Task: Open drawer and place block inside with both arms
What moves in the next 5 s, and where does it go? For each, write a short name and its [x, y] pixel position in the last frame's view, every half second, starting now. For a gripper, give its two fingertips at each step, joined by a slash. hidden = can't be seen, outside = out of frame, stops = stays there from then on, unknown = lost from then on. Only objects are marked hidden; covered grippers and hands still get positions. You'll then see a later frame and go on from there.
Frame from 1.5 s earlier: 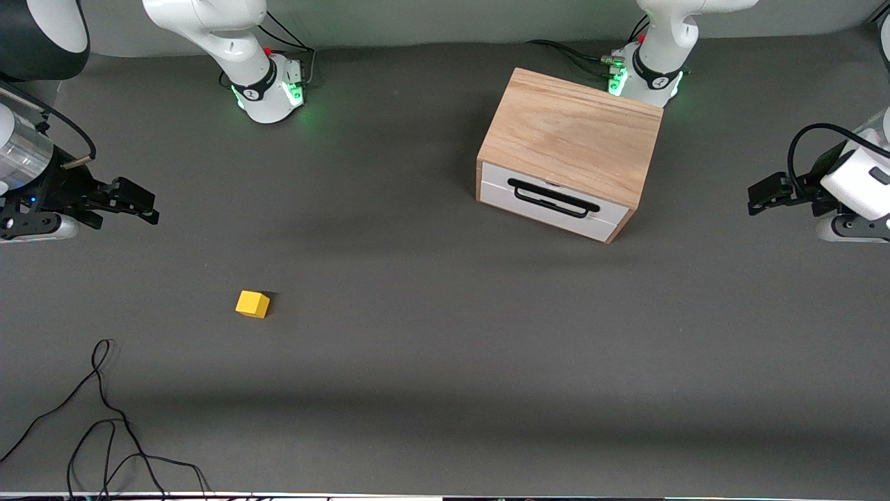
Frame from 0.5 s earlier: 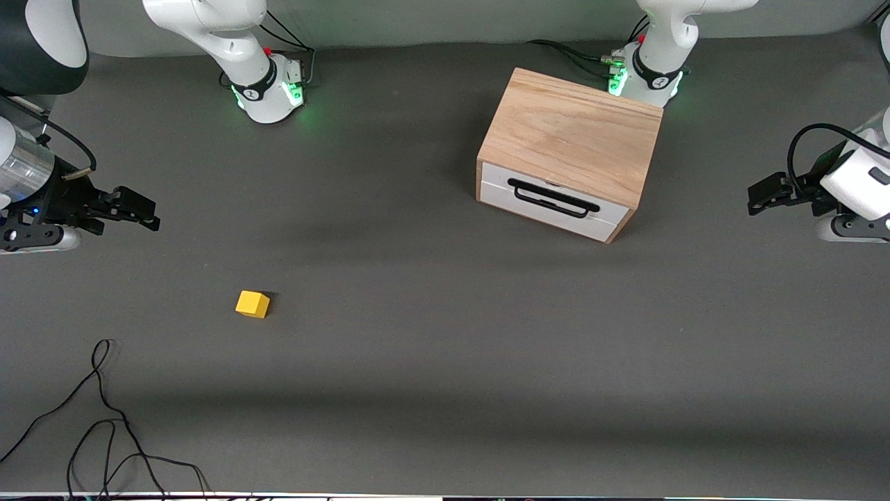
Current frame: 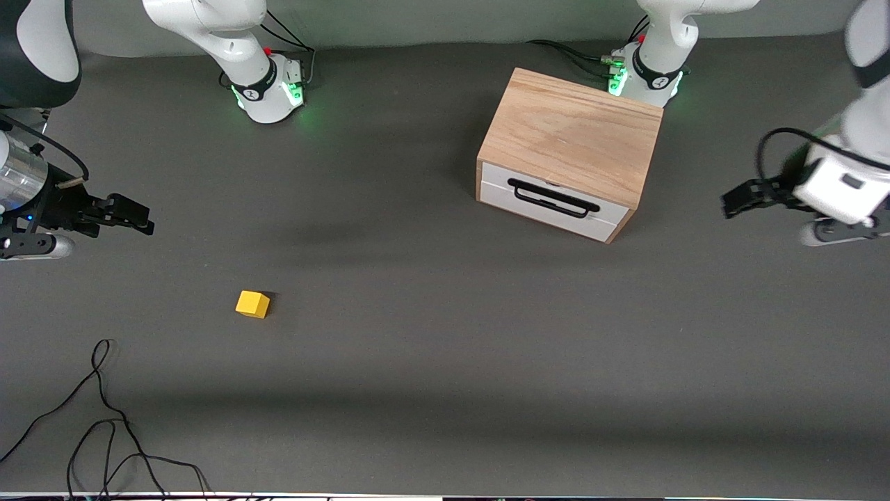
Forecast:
robot's left gripper: [728, 212]/[783, 202] [619, 207]/[664, 182] [560, 210]/[589, 172] [544, 216]/[562, 174] [544, 220]/[560, 179] [540, 237]/[554, 198] [541, 237]/[555, 200] [539, 236]/[553, 199] [535, 239]/[549, 203] [534, 249]/[548, 212] [530, 258]/[543, 222]
robot's right gripper: [101, 232]/[150, 230] [100, 237]/[150, 238] [107, 238]/[157, 238] [110, 236]/[159, 236] [102, 237]/[152, 237] [109, 240]/[159, 240] [120, 245]/[169, 244] [127, 249]/[175, 248] [137, 261]/[183, 260] [173, 279]/[215, 280] [203, 285]/[242, 287]

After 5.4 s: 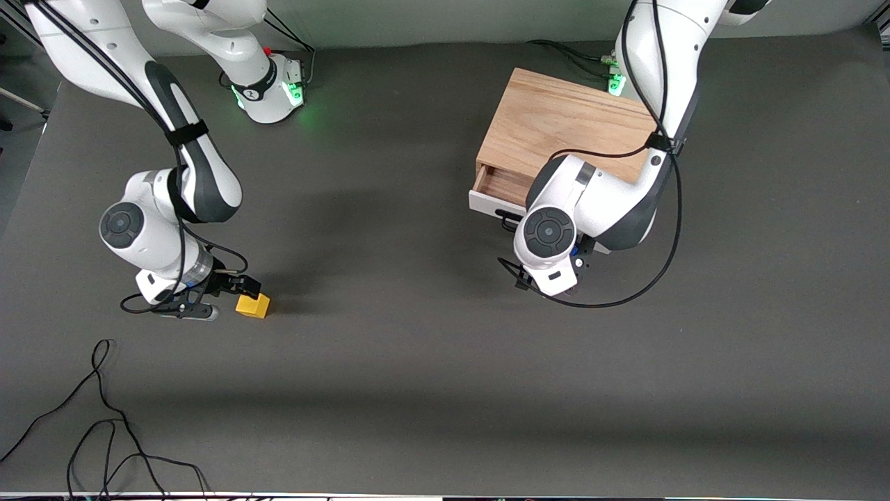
yellow block: [253, 303] [253, 303] [253, 303] [252, 305] [243, 310] [250, 296] [342, 243] [437, 210] hidden hidden hidden
white-fronted wooden drawer: [553, 189] [550, 201] [546, 218] [544, 227] stops
robot's left gripper: [525, 273]/[538, 237] [520, 288]/[533, 250] [517, 307]/[530, 270] [514, 315]/[528, 278] [508, 330]/[523, 291] [545, 343]/[569, 305] [660, 318]/[699, 285] [758, 277]/[811, 260] [792, 248]/[853, 247] [782, 226]/[845, 227] [765, 214]/[826, 217]
robot's right gripper: [219, 292]/[255, 295] [229, 297]/[262, 301] [238, 301]/[266, 304] [243, 304]/[262, 306] [234, 312]/[255, 314] [225, 298]/[250, 301] [304, 247]/[332, 251] [439, 191]/[468, 194] [490, 206]/[517, 207] [506, 203]/[529, 204] [504, 211]/[528, 213]

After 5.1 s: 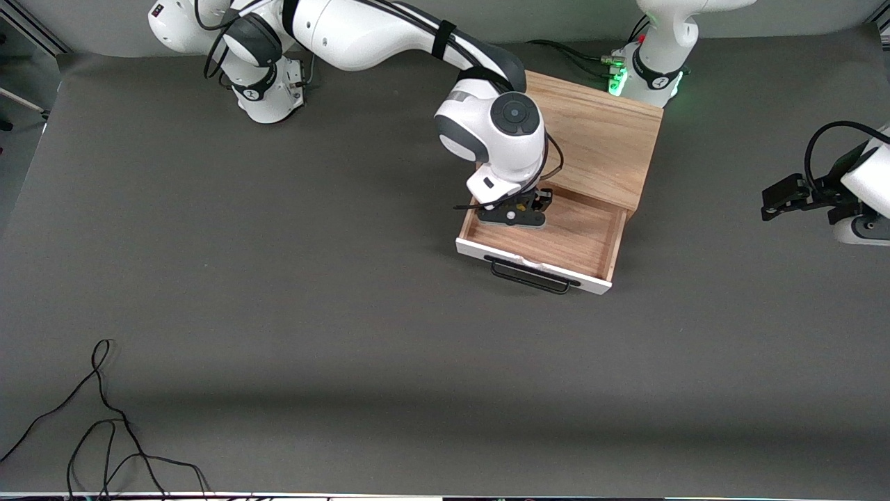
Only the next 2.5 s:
robot's right gripper: [504, 211]/[528, 213] [499, 207]/[540, 211] [456, 207]/[503, 215] [304, 237]/[356, 245] [163, 247]/[213, 255] [120, 236]/[169, 241]

